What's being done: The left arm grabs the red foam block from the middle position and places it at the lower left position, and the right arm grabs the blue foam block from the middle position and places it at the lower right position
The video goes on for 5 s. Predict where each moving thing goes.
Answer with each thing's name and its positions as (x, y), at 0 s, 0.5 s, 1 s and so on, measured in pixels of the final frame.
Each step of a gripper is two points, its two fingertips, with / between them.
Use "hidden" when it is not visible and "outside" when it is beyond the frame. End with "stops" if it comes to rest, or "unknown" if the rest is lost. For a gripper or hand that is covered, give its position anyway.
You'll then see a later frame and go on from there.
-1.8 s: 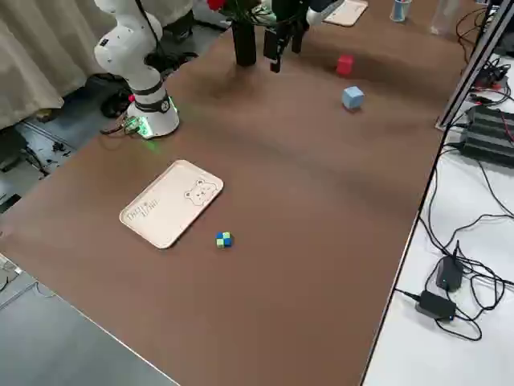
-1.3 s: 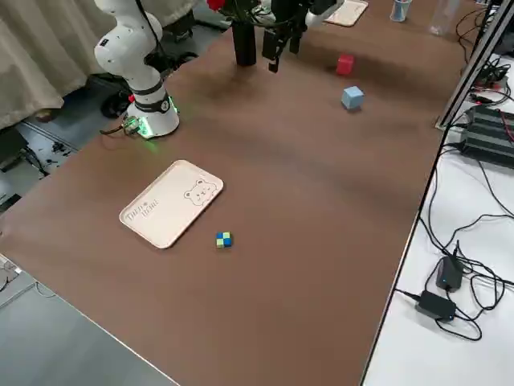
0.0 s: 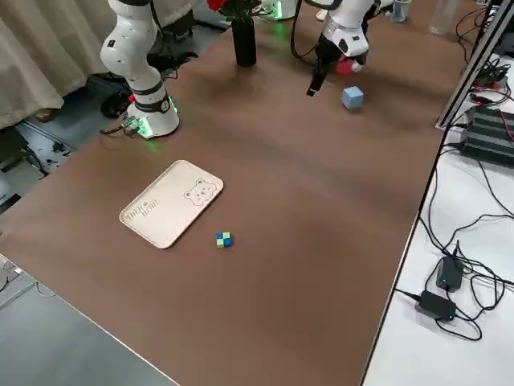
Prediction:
robot's left gripper: (356, 47)/(355, 36) (351, 60)/(352, 49) (346, 62)/(348, 51) (344, 66)/(346, 58) (351, 60)/(352, 53) (371, 19)/(372, 12) (366, 1)/outside outside outside outside outside
robot's right gripper: (310, 94)/(314, 76) (311, 91)/(312, 71) (310, 89)/(311, 68) (318, 90)/(319, 70) (323, 88)/(324, 70) (334, 79)/(335, 61) (345, 87)/(347, 70) (354, 89)/(357, 72) (355, 88)/(357, 71) (354, 85)/(355, 68) (357, 90)/(354, 74)

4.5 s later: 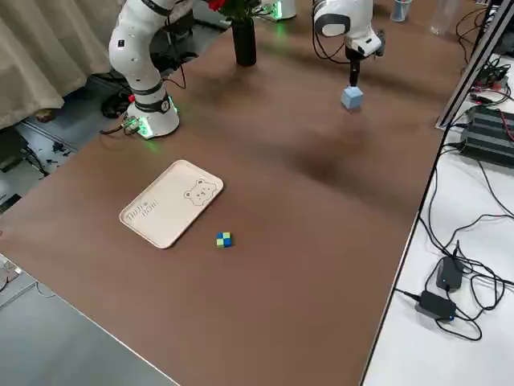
robot's right gripper: (354, 85)/(355, 68) (357, 90)/(354, 74) (363, 96)/(357, 81) (363, 100)/(356, 86) (364, 99)/(356, 86) (363, 100)/(355, 87) stops

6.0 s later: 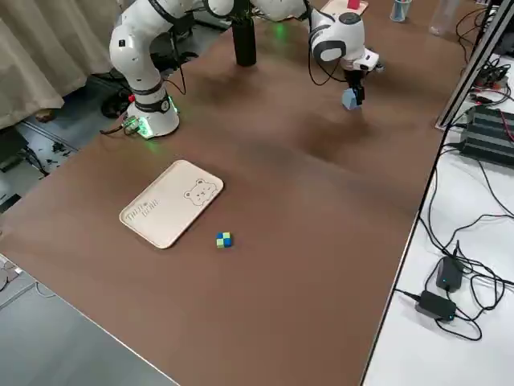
blue foam block: (352, 99) (349, 90) (347, 80) (329, 82) (300, 92) (270, 108) (237, 144) (206, 176) (190, 193) (174, 209) (167, 214)
robot's right gripper: (360, 104)/(353, 91) (357, 104)/(353, 95) (356, 92)/(353, 82) (338, 76)/(337, 65) (303, 93)/(305, 81) (271, 121)/(275, 106) (231, 167)/(238, 152) (207, 187)/(209, 172) (186, 211)/(188, 195) (176, 220)/(178, 206) (162, 224)/(164, 209)

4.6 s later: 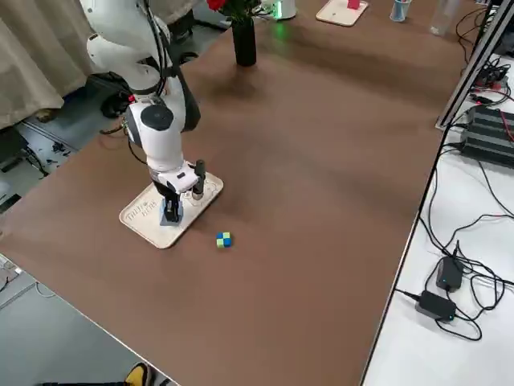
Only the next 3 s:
blue foam block: (171, 212) (166, 215) (161, 217) (157, 220) stops
robot's right gripper: (174, 221)/(176, 207) (161, 224)/(163, 209) (167, 228)/(168, 205) (180, 219)/(179, 192) (249, 150)/(250, 127) (298, 87)/(305, 70) (292, 83)/(307, 63)

